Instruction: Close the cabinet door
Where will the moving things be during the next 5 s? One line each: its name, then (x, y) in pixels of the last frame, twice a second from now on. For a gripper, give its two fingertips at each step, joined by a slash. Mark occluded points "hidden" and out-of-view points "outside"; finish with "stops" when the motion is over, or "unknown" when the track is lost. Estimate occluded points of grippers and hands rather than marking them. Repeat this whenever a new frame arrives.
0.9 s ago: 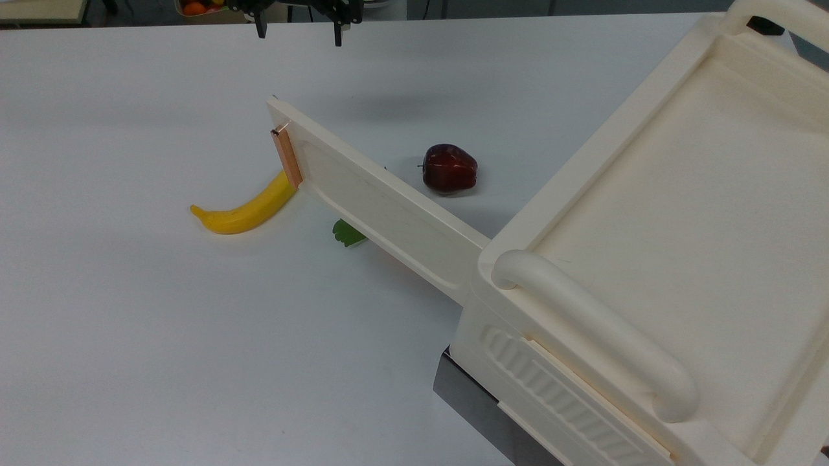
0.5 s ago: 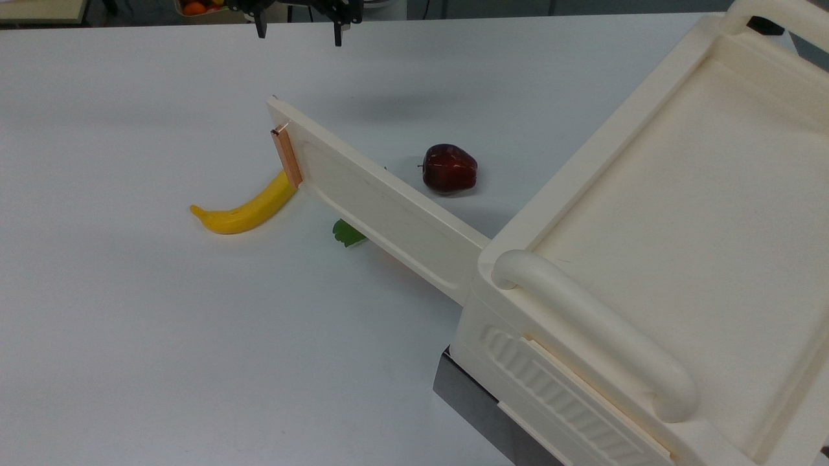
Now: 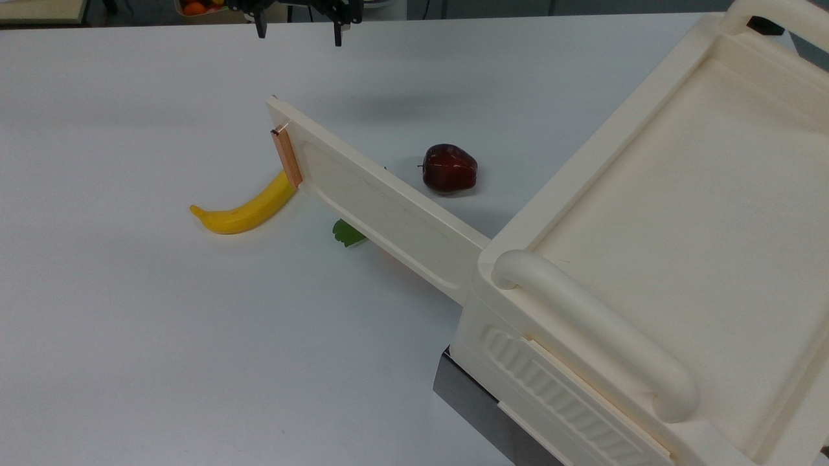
cream cabinet door with copper handle: (381, 206) (381, 206) (381, 206) (381, 206) (381, 206) (381, 206) (384, 204) (399, 196) (488, 178) hidden hidden
gripper: (268, 37)/(336, 45) (273, 41)/(331, 47) (303, 48)/(303, 49) (289, 51)/(290, 51) (259, 67)/(260, 67) (244, 111)/(245, 111) (287, 161)/(288, 162) (347, 161)/(348, 161) (473, 149)/(474, 149) (548, 130)/(549, 129) (485, 136)/(486, 136)

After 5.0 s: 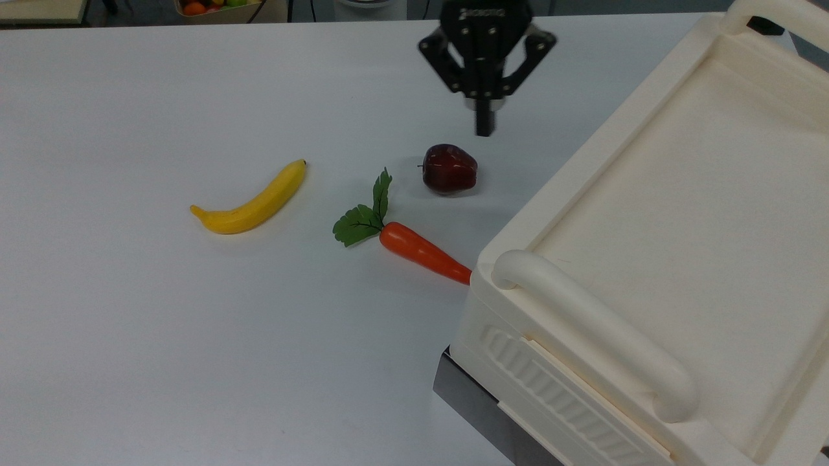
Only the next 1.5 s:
gripper: (487, 136)/(488, 136) (373, 108)/(373, 108) (302, 49)/(302, 49) (288, 40)/(292, 41)

